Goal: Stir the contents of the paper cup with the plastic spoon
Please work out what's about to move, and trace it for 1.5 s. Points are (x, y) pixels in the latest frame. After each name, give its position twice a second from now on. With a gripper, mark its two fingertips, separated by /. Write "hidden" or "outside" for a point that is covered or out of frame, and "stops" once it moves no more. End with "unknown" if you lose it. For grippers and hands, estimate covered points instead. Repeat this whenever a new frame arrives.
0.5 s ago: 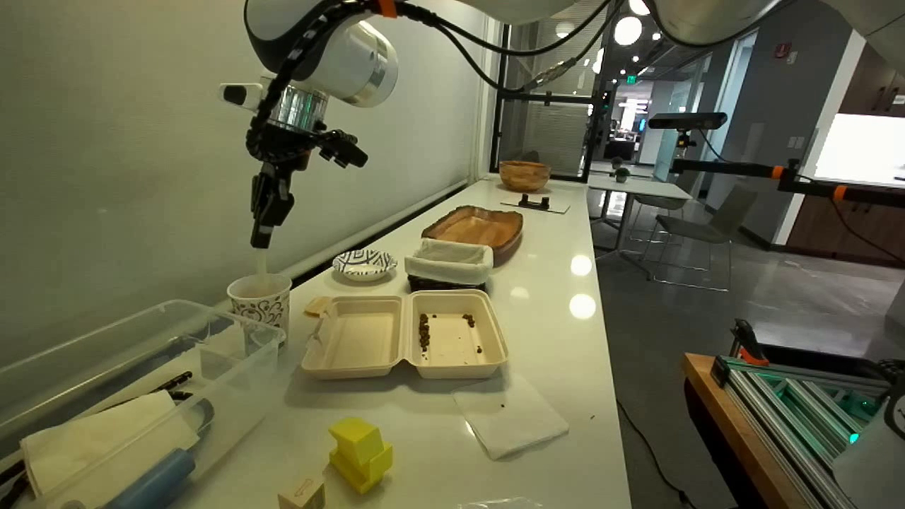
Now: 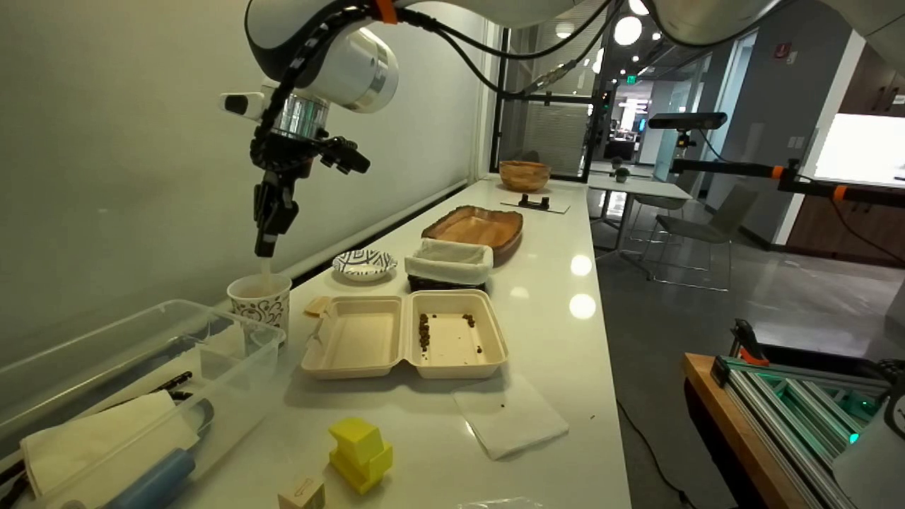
gripper: (265, 255)/(266, 256) (270, 269)/(271, 270) (265, 260)/(275, 270) (275, 213)/(292, 226)

